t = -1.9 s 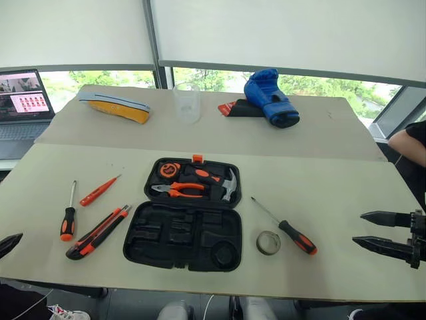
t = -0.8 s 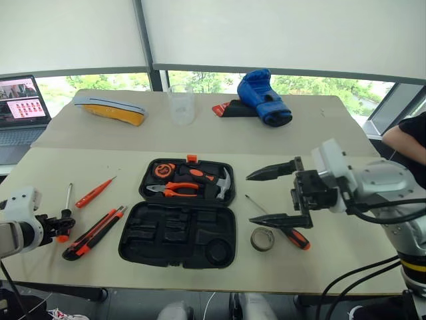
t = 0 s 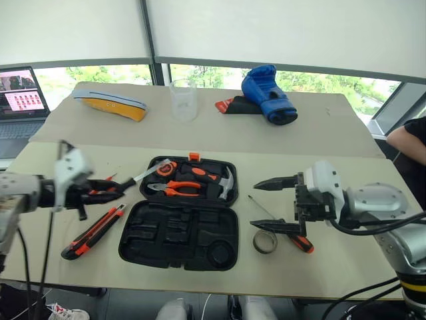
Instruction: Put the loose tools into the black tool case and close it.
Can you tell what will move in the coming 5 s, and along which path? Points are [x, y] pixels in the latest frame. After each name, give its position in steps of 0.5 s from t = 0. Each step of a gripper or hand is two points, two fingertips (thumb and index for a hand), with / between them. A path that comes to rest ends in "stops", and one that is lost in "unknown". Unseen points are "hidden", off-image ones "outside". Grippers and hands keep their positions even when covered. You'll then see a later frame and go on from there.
black and orange screwdriver: [130, 183] [160, 202] [174, 207] [174, 209] [175, 209] [178, 207] [180, 208] [178, 209] [176, 210] stops
black and orange screwdriver: [285, 227] [285, 227] [287, 227] [288, 227] [288, 227] [290, 227] [291, 227] [290, 225] [246, 212] [206, 211] [201, 218]
orange and black utility knife: [95, 233] [95, 233] [97, 232] [98, 231] [100, 230] [103, 227] [103, 227] [101, 229] [99, 231] [97, 232] [95, 232]
left gripper: [122, 186]/[124, 195] [148, 199]/[145, 208] [164, 203]/[160, 211] [171, 193]/[162, 221] [177, 187]/[168, 216] [185, 184]/[181, 206] [198, 180]/[196, 205] [208, 182]/[202, 213] [185, 194]/[179, 226] [160, 199]/[154, 235] [156, 193]/[156, 227]
right gripper: [253, 186]/[250, 223] [266, 194]/[259, 229] [268, 192]/[260, 227] [267, 191]/[258, 225] [272, 193]/[261, 226] [282, 196]/[268, 227] [297, 210]/[280, 235] [305, 227]/[293, 240] [263, 213]/[259, 225] [225, 205]/[222, 221] [220, 209]/[217, 228]

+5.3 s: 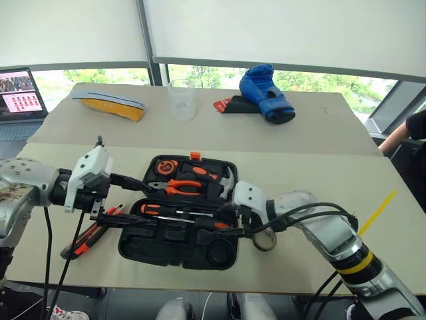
black and orange screwdriver: [198, 223] [198, 223] [198, 223] [198, 223] [198, 225] [203, 224] [203, 225] [206, 225] stops
orange voltage tester pen: hidden hidden hidden hidden [93, 192] [99, 189] [97, 190] [121, 166] [156, 194] [171, 220] [171, 226]
clear plastic water bottle: hidden hidden hidden [392, 131] [414, 145] [419, 158] [417, 158] hidden hidden hidden hidden
left gripper: [153, 189]/[156, 222] [155, 190]/[157, 222] [156, 191]/[157, 223] [156, 193]/[157, 224] [85, 209]/[100, 232] [71, 191]/[89, 210] [88, 188]/[99, 199] [118, 165]/[121, 172] [147, 189]/[146, 198] [162, 214]/[159, 225] [169, 214]/[161, 233]
right gripper: [217, 211]/[214, 232] [208, 209]/[206, 218] [207, 216]/[205, 219] [208, 216]/[206, 219] [224, 185]/[222, 215] [232, 181]/[229, 216] [240, 183]/[233, 220] [251, 194]/[244, 230] [255, 198]/[247, 234] [255, 205]/[248, 242] [253, 212]/[248, 251]
human hand on the right: outside outside outside [398, 130]/[390, 127] outside outside [425, 151]/[422, 155] outside outside outside outside

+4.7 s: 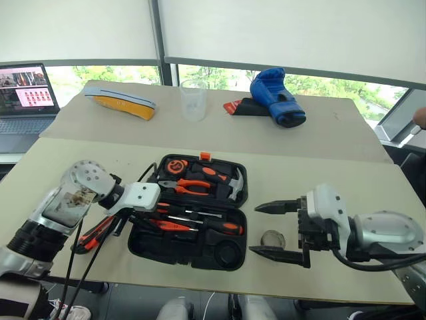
clear plastic water bottle: hidden hidden hidden hidden [415, 149] [392, 131] hidden hidden hidden hidden hidden
left gripper: [164, 221]/[162, 231] [172, 210]/[160, 235] [173, 216]/[162, 233] [174, 221]/[164, 232] [166, 218]/[164, 223] [177, 220]/[171, 224] [176, 220]/[171, 224] [177, 215]/[173, 221] [178, 219]/[167, 230] [176, 217]/[169, 224] [169, 225]/[166, 229]
human hand on the right: outside outside outside outside [424, 143]/[417, 142] [403, 127]/[392, 126] [383, 139]/[376, 137] outside outside outside outside

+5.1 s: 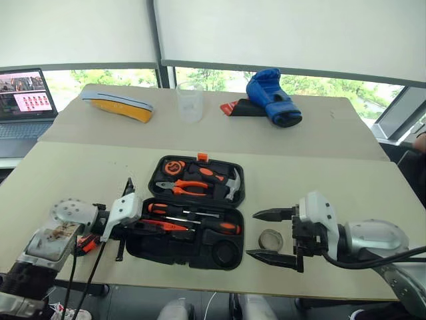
orange and black utility knife: [100, 230] [103, 228] [102, 229] [102, 229] [102, 229] [101, 225] [117, 223] [158, 236] [164, 240] [168, 245] [169, 246]
left gripper: [166, 229]/[164, 233] [168, 220]/[163, 228] [144, 218]/[143, 232] [79, 216]/[95, 237] [75, 224]/[92, 245] [92, 220]/[102, 236] [109, 220]/[111, 235] [148, 228]/[138, 250] [150, 230]/[142, 249] [158, 230]/[147, 253] [161, 235]/[157, 243]
right gripper: [252, 216]/[246, 251] [252, 215]/[245, 250] [245, 212]/[241, 248] [229, 209]/[232, 247] [225, 210]/[228, 249] [227, 209]/[229, 247] [234, 212]/[235, 250] [246, 223]/[247, 264] [248, 225]/[249, 266] [246, 222]/[246, 263] [246, 219]/[246, 260]

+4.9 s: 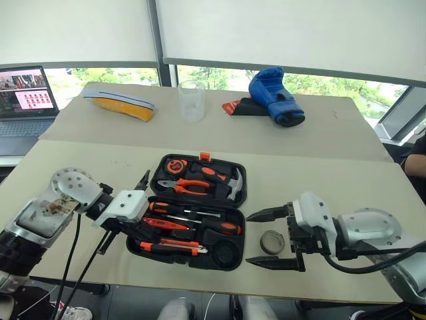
black and orange screwdriver: [180, 210] [182, 210] [184, 209] [183, 210] [181, 211] [181, 211] [182, 211] [182, 212] [188, 214] [198, 217] [208, 220]
black and orange screwdriver: [207, 223] [208, 223] [210, 223] [209, 223] [207, 223] [207, 224] [207, 224] [208, 225] [215, 227] [227, 229] [238, 232]
orange voltage tester pen: [166, 224] [168, 224] [170, 223] [169, 224] [167, 224] [167, 225] [167, 226] [168, 226] [175, 229] [187, 233] [198, 237]
orange and black utility knife: [168, 246] [170, 245] [172, 244] [171, 244] [169, 244] [169, 245] [170, 246] [171, 247] [180, 250] [193, 254] [206, 258]
roll of tape: [272, 242] [272, 242] [275, 243] [269, 237] [262, 230] [248, 236] [238, 245] [229, 254] [236, 257] [250, 259] [265, 261]
black tool case: [190, 213] [192, 213] [194, 213] [192, 213] [190, 213] [190, 213] [190, 214] [191, 215] [198, 217] [211, 220] [223, 223]
left gripper: [161, 235]/[157, 242] [162, 236]/[156, 246] [173, 209]/[166, 227] [185, 213]/[175, 241] [196, 217]/[184, 255] [184, 216]/[174, 248] [160, 213]/[155, 232] [135, 209]/[136, 217] [134, 212]/[134, 216] [144, 214]/[144, 220] [153, 215]/[154, 224]
right gripper: [246, 219]/[246, 260] [247, 220]/[246, 259] [267, 228]/[261, 263] [258, 233]/[254, 255] [249, 238]/[248, 246] [245, 240]/[245, 245] [254, 236]/[254, 239] [262, 231]/[262, 233] [269, 231]/[269, 233] [283, 233]/[282, 237] [298, 236]/[296, 241]
human hand on the right: outside outside outside outside outside outside outside [415, 189]/[399, 171] [412, 184]/[398, 170] [410, 182]/[397, 168] [409, 181]/[396, 167]

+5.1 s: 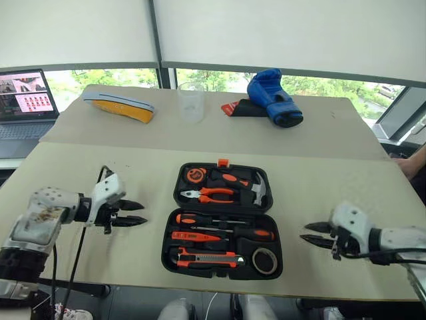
black and orange screwdriver: [208, 220] [208, 220] [208, 219] [214, 195] [218, 198] [217, 194] [220, 194] [220, 194] [224, 189] [226, 185] hidden
black and orange screwdriver: [238, 232] [238, 232] [237, 230] [241, 204] [244, 207] [242, 202] [245, 202] [247, 203] [251, 196] [251, 193] hidden
orange voltage tester pen: [198, 237] [198, 237] [198, 235] [205, 208] [210, 211] [208, 207] [211, 208] [212, 208] [216, 200] [217, 197] hidden
orange and black utility knife: [206, 258] [206, 258] [206, 256] [213, 224] [219, 228] [216, 223] [219, 224] [220, 225] [225, 215] [227, 212] hidden
roll of tape: [265, 261] [265, 261] [264, 259] [266, 225] [272, 229] [267, 224] [271, 226] [273, 227] [278, 216] [277, 213] hidden
black tool case: [223, 223] [223, 223] [222, 221] [228, 187] [234, 189] [230, 194] [233, 194] [234, 195] [239, 181] [242, 181] [239, 199]
left gripper: [144, 207]/[148, 221] [169, 189]/[170, 197] [183, 177]/[182, 180] [186, 153]/[185, 157] [184, 159]/[184, 163] [146, 175]/[162, 191] [175, 166]/[186, 170] [197, 160]/[196, 165] [195, 151]/[194, 155] [193, 157]/[193, 161] [159, 175]/[168, 190]
right gripper: [304, 227]/[300, 236] [279, 200]/[277, 206] [264, 181]/[264, 185] [274, 157]/[276, 161] [289, 163]/[288, 168] [321, 189]/[300, 210] [286, 167]/[274, 175] [273, 163]/[272, 167] [278, 154]/[279, 159] [292, 162]/[291, 166] [324, 203]/[313, 219]

